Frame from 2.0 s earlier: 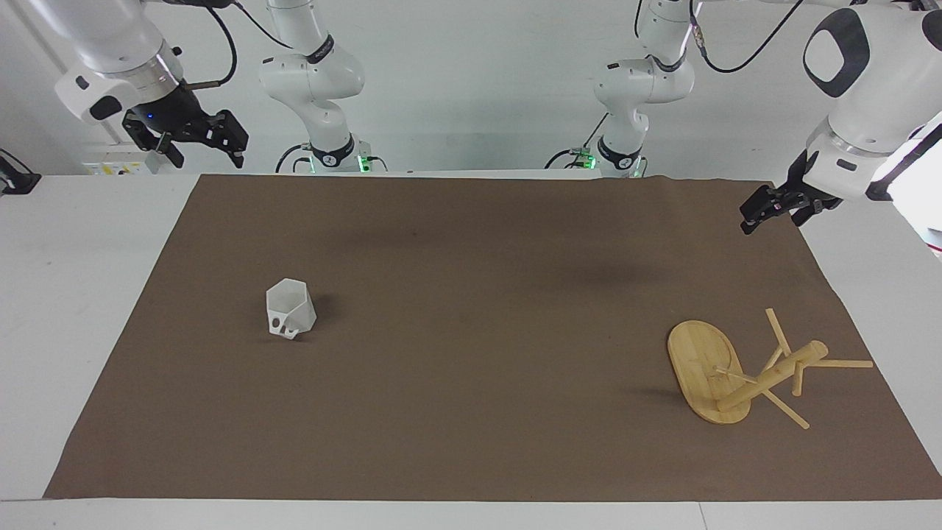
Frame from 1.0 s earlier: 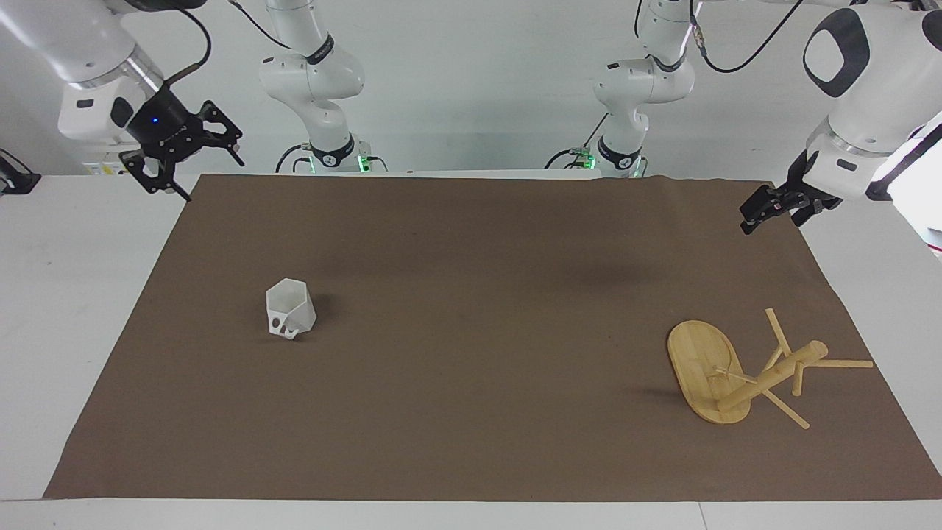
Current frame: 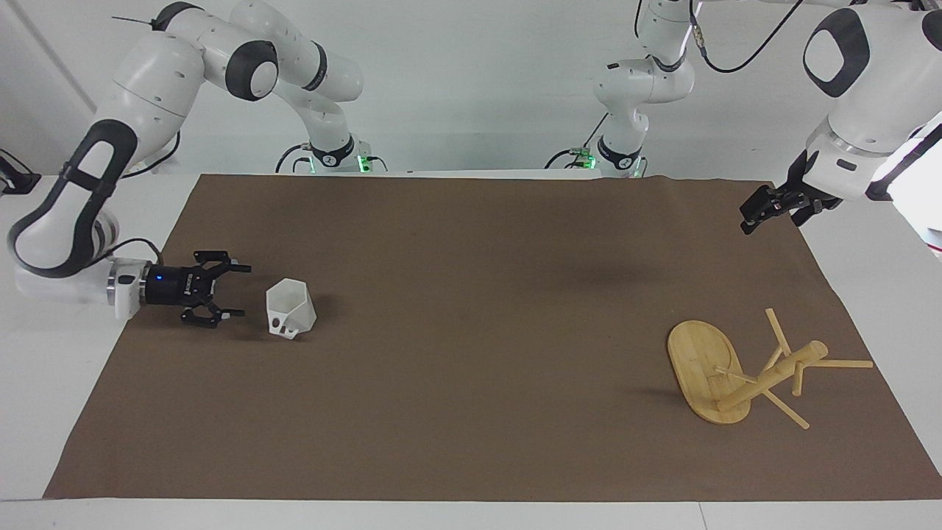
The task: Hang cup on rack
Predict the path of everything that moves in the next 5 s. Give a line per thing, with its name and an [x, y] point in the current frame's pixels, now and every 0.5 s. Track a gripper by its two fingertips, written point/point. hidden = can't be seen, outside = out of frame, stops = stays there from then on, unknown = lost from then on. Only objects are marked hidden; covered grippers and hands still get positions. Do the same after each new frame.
white faceted cup: [290, 308] [290, 308] [292, 306] [297, 303] [315, 301] [388, 298] [481, 281] [550, 261] [572, 256] stops
robot's left gripper: [749, 229]/[796, 221] [749, 229]/[796, 221] [749, 229]/[796, 221] [749, 229]/[796, 221] [749, 229]/[796, 221] [751, 229]/[798, 220] [759, 220]/[806, 211] [692, 220]/[739, 209] [617, 221]/[663, 209] [609, 226]/[654, 214] [591, 244]/[633, 234]
robot's right gripper: [247, 312]/[253, 272] [275, 323]/[283, 286] [289, 324]/[298, 287] [300, 321]/[309, 287] [321, 317]/[326, 289] [403, 319]/[405, 289] [504, 298]/[503, 266] [571, 275]/[570, 242] [582, 276]/[583, 245] stops

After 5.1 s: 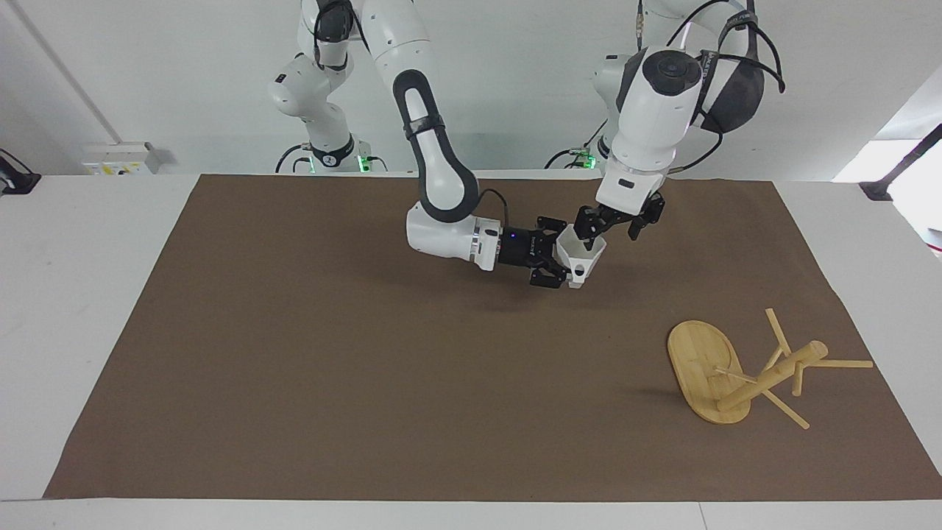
white faceted cup: [580, 256] [580, 256] [581, 258] [588, 261] [613, 274] [681, 317] [692, 341] [700, 350] [717, 379] [725, 386] [725, 377]
robot's left gripper: [589, 248]/[631, 238] [594, 252]/[615, 247] [598, 250]/[601, 249] [606, 253]/[609, 252] [628, 260]/[630, 259] [703, 303]/[704, 301] [708, 331]/[709, 329] [715, 337]/[717, 335] [725, 341]/[728, 338] [729, 342]/[742, 327] [735, 276]/[763, 255]
robot's right gripper: [587, 274]/[589, 242] [587, 274]/[588, 243] [588, 274]/[589, 242] [581, 281]/[585, 242] [526, 305]/[529, 265] [406, 319]/[408, 279] [305, 307]/[310, 269] [231, 269]/[247, 228] [241, 242]/[274, 205] [224, 207]/[273, 195] [216, 195]/[264, 200]

